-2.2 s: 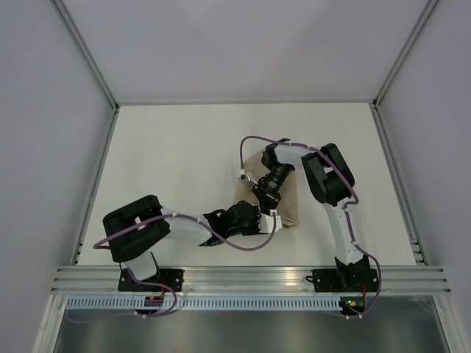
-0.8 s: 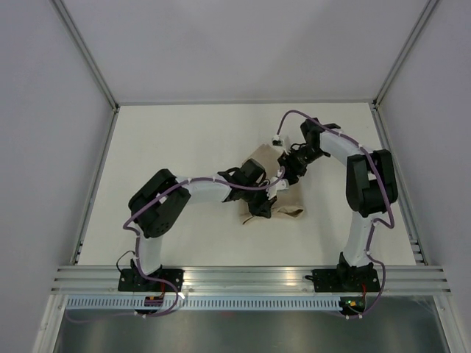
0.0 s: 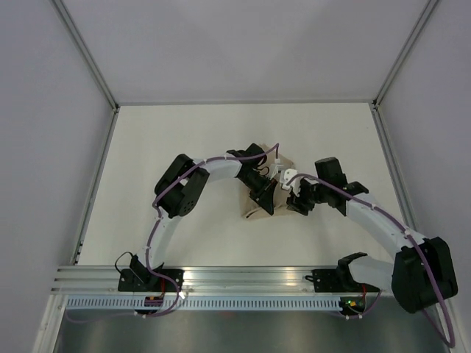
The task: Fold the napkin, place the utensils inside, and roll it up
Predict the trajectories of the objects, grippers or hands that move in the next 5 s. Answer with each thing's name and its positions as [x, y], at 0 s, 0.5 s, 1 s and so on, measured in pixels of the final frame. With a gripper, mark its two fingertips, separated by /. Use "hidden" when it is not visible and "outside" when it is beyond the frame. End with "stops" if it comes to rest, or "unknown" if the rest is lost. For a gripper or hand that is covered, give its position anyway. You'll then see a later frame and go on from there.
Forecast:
beige cloth napkin: [269, 187] [269, 187] [269, 187] [269, 187] [269, 187] [271, 189] [276, 193] [279, 194] stops
robot's left gripper: [272, 214]/[272, 214] [272, 214]/[272, 215] [271, 215]/[272, 215] [270, 214]/[272, 215] [265, 200]/[268, 200] [246, 176]/[250, 178] [261, 195]/[266, 202] [274, 212]/[277, 221] [276, 218]/[278, 228] [280, 221]/[280, 222] [281, 220]/[282, 221]
robot's right gripper: [287, 207]/[290, 194] [278, 221]/[278, 206] [275, 217]/[274, 203] [274, 215]/[273, 210] [274, 215]/[274, 210] [276, 213]/[275, 210] [281, 221]/[280, 219] [282, 222]/[281, 221] [282, 222]/[282, 221] [282, 222]/[282, 221] [287, 211]/[287, 204]

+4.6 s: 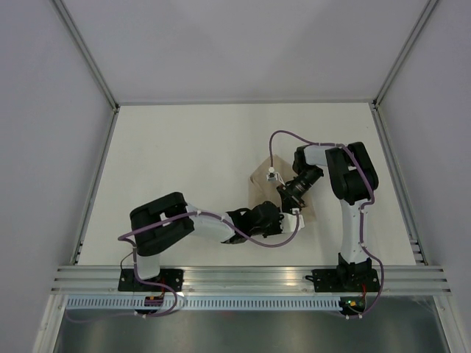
robot's left gripper: [281, 221]/[281, 222] [281, 220]/[281, 221] [281, 217]/[281, 217] [281, 216]/[281, 216] [281, 216]/[281, 216] [279, 214]/[280, 214] [276, 187]/[278, 187] [261, 192]/[264, 194] [276, 204]/[279, 211] [278, 204]/[281, 215] [280, 204]/[281, 212]
robot's right gripper: [283, 223]/[282, 220] [290, 198]/[292, 191] [308, 182]/[315, 170] [292, 219]/[295, 201] [283, 221]/[285, 204] [281, 214]/[282, 208] [283, 211]/[283, 208] stops

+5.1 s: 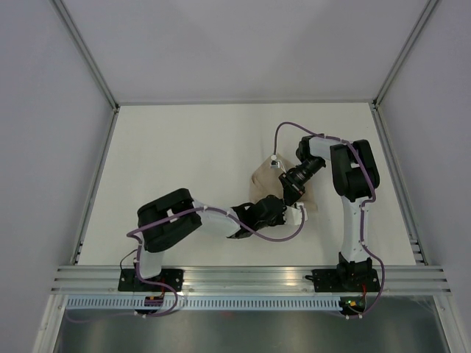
beige cloth napkin: [281, 188] [282, 188] [283, 188] [281, 190] [277, 194] stops
robot's left gripper: [280, 204]/[281, 210] [281, 205]/[281, 210] [282, 206]/[282, 209] [279, 204]/[280, 206] [275, 208]/[276, 209] [274, 212]/[274, 212] [269, 198]/[272, 200] [245, 176]/[249, 178] [258, 190]/[263, 197] [270, 201]/[275, 216] [275, 206]/[276, 211]
robot's right gripper: [283, 209]/[284, 208] [283, 209]/[285, 207] [284, 189]/[288, 182] [294, 188]/[299, 177] [283, 217]/[285, 198] [281, 216]/[282, 207] [277, 211]/[277, 208] [277, 209]/[277, 206] [277, 209]/[277, 208] stops

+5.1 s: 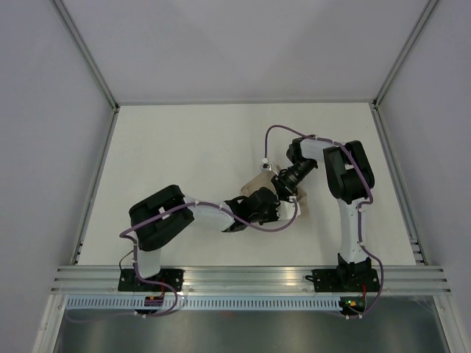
robot's left gripper: [275, 207]/[276, 211] [278, 206]/[279, 210] [277, 204]/[278, 207] [276, 203]/[277, 205] [276, 205]/[277, 206] [274, 205]/[277, 207] [263, 186]/[268, 187] [241, 179]/[247, 181] [257, 190]/[264, 198] [272, 192]/[276, 204] [277, 198]/[278, 202]
robot's right gripper: [277, 212]/[278, 210] [281, 207]/[283, 202] [299, 182]/[302, 174] [288, 212]/[292, 194] [277, 214]/[279, 195] [278, 206]/[279, 201] [276, 206]/[277, 201] [277, 204]/[277, 199] [278, 203]/[278, 200] [280, 206]/[280, 204] [280, 205]/[280, 203]

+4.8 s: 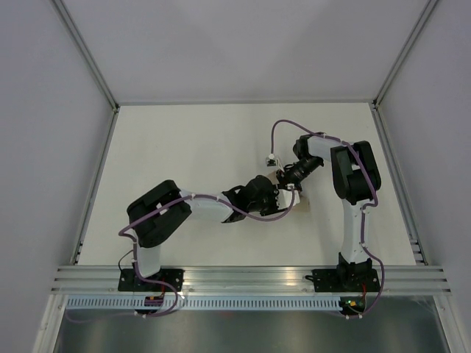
robot's left gripper: [277, 196]/[279, 205] [278, 199]/[278, 201] [280, 198]/[280, 200] [280, 197]/[280, 198] [280, 199]/[280, 199] [280, 201]/[281, 201] [277, 200]/[281, 202] [263, 178]/[269, 181] [244, 183]/[250, 187] [265, 196]/[272, 207] [272, 192]/[278, 207]
robot's right gripper: [280, 206]/[280, 204] [280, 205]/[281, 202] [286, 188]/[290, 180] [296, 186]/[302, 173] [283, 215]/[287, 198] [281, 209]/[284, 195] [282, 206]/[282, 199] [281, 205]/[282, 199] stops

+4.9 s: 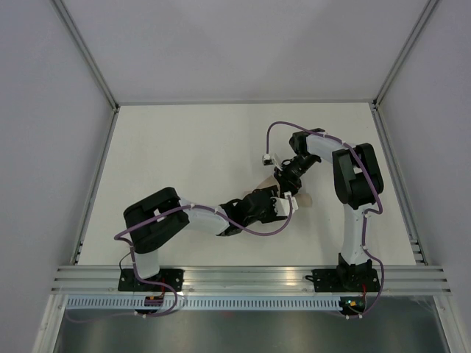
beige cloth napkin: [277, 195] [277, 195] [277, 196] [279, 198] [279, 201] [277, 207] [276, 211] [277, 210] [277, 208] stops
robot's left gripper: [272, 192]/[277, 207] [274, 195]/[277, 205] [275, 197]/[277, 202] [277, 199]/[278, 204] [277, 200]/[278, 204] [277, 207]/[278, 209] [276, 212]/[277, 215] [264, 195]/[270, 201] [249, 184]/[256, 190] [251, 191]/[261, 205] [275, 198]/[280, 217]
robot's right gripper: [281, 201]/[281, 199] [281, 201]/[281, 199] [281, 204]/[282, 197] [291, 189]/[294, 181] [309, 185]/[315, 173] [287, 213]/[291, 193] [284, 214]/[285, 207] [284, 212]/[284, 208] [285, 210]/[285, 207] stops

